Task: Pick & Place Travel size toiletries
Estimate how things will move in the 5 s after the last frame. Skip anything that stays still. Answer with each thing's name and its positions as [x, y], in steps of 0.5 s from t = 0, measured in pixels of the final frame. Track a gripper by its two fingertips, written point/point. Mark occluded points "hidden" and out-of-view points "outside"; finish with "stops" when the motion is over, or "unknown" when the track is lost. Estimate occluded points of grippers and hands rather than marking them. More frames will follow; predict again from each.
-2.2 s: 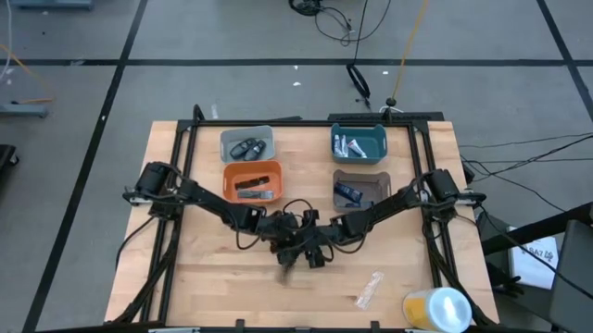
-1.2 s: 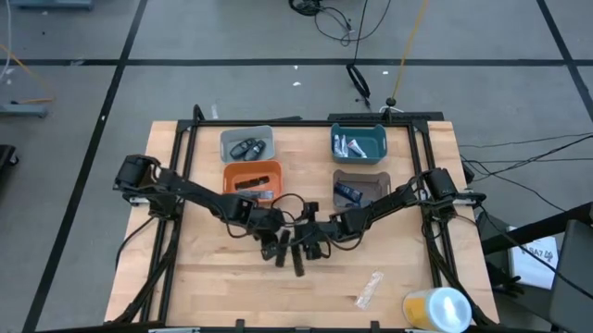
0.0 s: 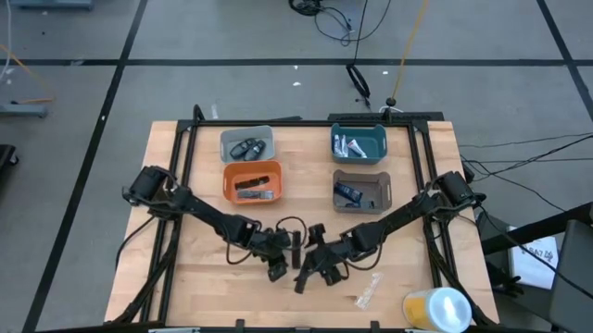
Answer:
black comb: [303, 276] [297, 270] [291, 262] [294, 262] [296, 263] [301, 265] [299, 261] [281, 239] [279, 221] [274, 206] [275, 211]
robot's left gripper: [286, 261]/[288, 267] [289, 251]/[292, 256] [293, 253]/[295, 259] [295, 255]/[297, 261] [295, 255]/[297, 261] [295, 254]/[296, 260] [287, 238]/[288, 245] [272, 214]/[273, 222] [264, 206]/[266, 216] [265, 200]/[268, 219] [267, 198]/[269, 211]
robot's right gripper: [307, 265]/[302, 247] [301, 273]/[296, 256] [292, 253]/[291, 235] [292, 252]/[290, 234] [292, 250]/[291, 238] [292, 251]/[291, 248] [291, 253]/[291, 253] [287, 235]/[287, 235] [284, 219]/[284, 219] [279, 204]/[279, 204] [278, 210]/[278, 210]

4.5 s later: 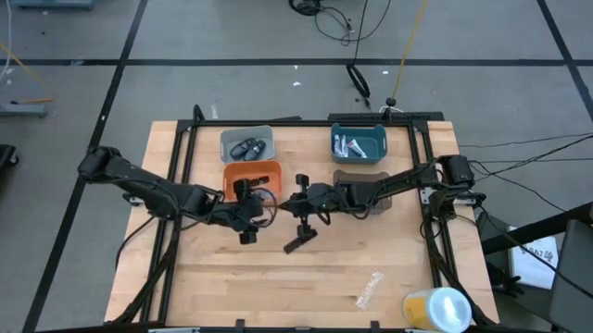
black comb: [274, 206] [275, 211] [270, 204] [262, 195] [255, 187] [252, 183] stops
robot's left gripper: [265, 200]/[268, 219] [267, 198]/[269, 211] [271, 212]/[271, 213] [261, 201]/[261, 201] [248, 187]/[248, 187] [247, 183]/[247, 184] [244, 173]/[248, 183] [264, 186]/[268, 199] [287, 237]/[290, 250] [293, 235]/[298, 246] [298, 244]/[301, 255]
robot's right gripper: [279, 204]/[279, 204] [278, 210]/[278, 210] [278, 211]/[278, 210] [281, 215]/[280, 205] [291, 209]/[291, 194] [306, 205]/[306, 190] [312, 208]/[313, 194] [310, 232]/[308, 213] [312, 246]/[309, 229] [308, 245]/[305, 228] [306, 237]/[304, 221]

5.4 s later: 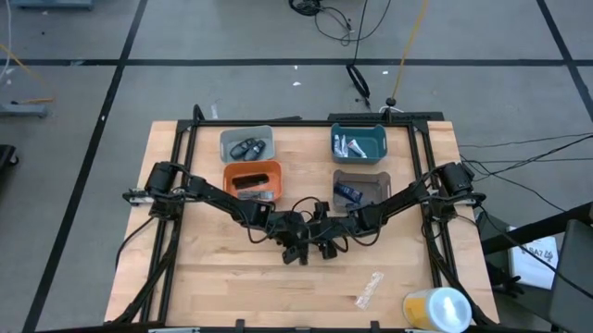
black comb: [304, 247] [305, 242] [305, 241] [306, 241] [308, 240] [305, 233] [303, 224] [300, 220] [298, 216] [283, 198] [262, 186]
robot's left gripper: [301, 242]/[304, 253] [305, 235]/[308, 246] [306, 237]/[309, 248] [307, 237]/[309, 248] [306, 232]/[307, 244] [297, 215]/[297, 230] [296, 215]/[296, 231] [296, 222]/[296, 224] [292, 217]/[292, 217] [279, 199]/[279, 199] [259, 188]/[259, 188]
robot's right gripper: [306, 240]/[304, 224] [305, 241]/[303, 225] [304, 241]/[302, 226] [304, 238]/[303, 230] [304, 242]/[304, 241] [303, 233]/[302, 233] [303, 223]/[303, 223] [303, 223]/[303, 223] [305, 223]/[304, 220] [317, 220]/[316, 214] [325, 215]/[325, 210]

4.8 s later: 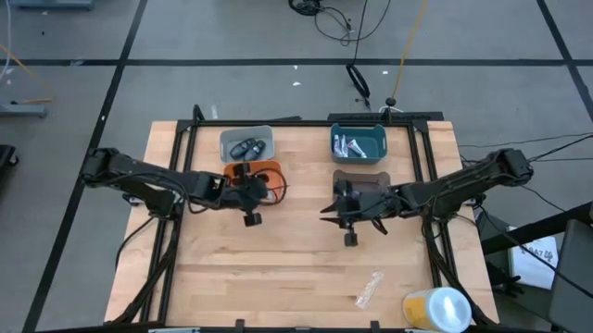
black comb: [271, 189] [247, 182] [246, 184] [247, 183] [250, 184] [253, 191] stops
robot's left gripper: [267, 190]/[267, 190] [242, 185]/[242, 185] [241, 189]/[241, 189] [242, 186]/[242, 186] [246, 185]/[246, 185] [245, 180]/[249, 187] [244, 178]/[247, 188] [233, 180]/[234, 193] [231, 188]/[231, 200] stops
robot's right gripper: [320, 217]/[320, 212] [335, 208]/[335, 203] [344, 198]/[344, 192] [343, 196]/[343, 191] [343, 196]/[343, 191] [343, 197]/[343, 191] [348, 196]/[348, 191] [365, 186]/[366, 181] [370, 192]/[370, 188] [368, 201]/[368, 198] [369, 203]/[369, 203]

